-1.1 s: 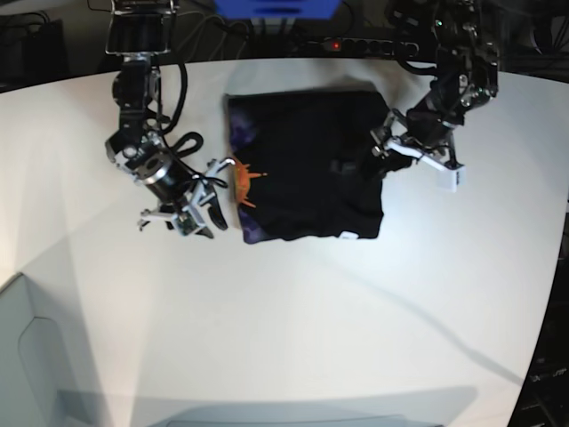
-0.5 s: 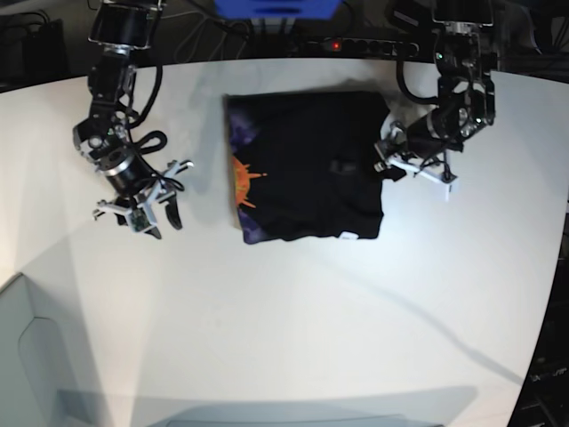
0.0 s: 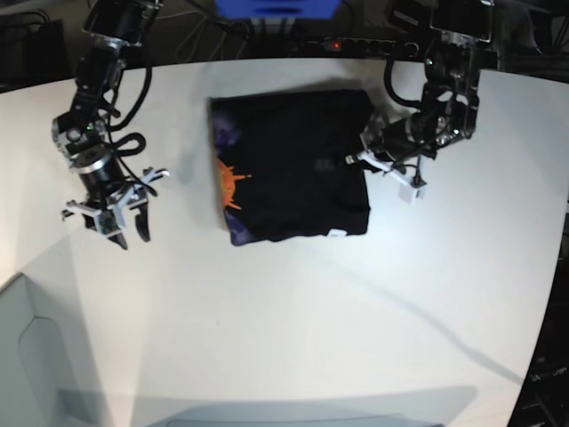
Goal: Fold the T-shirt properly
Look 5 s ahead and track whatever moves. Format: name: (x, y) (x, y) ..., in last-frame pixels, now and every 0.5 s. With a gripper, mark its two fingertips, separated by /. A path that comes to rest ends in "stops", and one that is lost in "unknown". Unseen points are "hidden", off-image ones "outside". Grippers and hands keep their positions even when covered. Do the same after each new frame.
black printed T-shirt: (293, 165) (252, 173) (212, 185) (186, 184) (182, 175) (181, 169) stops
robot's left gripper: (357, 163)/(350, 165) (311, 189)/(307, 188) (259, 229)/(257, 225) (207, 234)/(207, 230) (189, 236)/(193, 215) (184, 322)/(181, 297) (425, 236)/(407, 221) (468, 197)/(449, 187) (470, 177)/(451, 167) (463, 107)/(462, 107) (435, 22)/(435, 22)
robot's right gripper: (150, 237)/(132, 245) (83, 224)/(64, 226) (64, 209)/(45, 208) (72, 201)/(53, 200) (75, 190)/(56, 188) (95, 179)/(88, 180) (129, 187)/(127, 187) (128, 219)/(126, 219) (123, 205)/(121, 205) (86, 144)/(84, 144) (82, 55)/(80, 56)

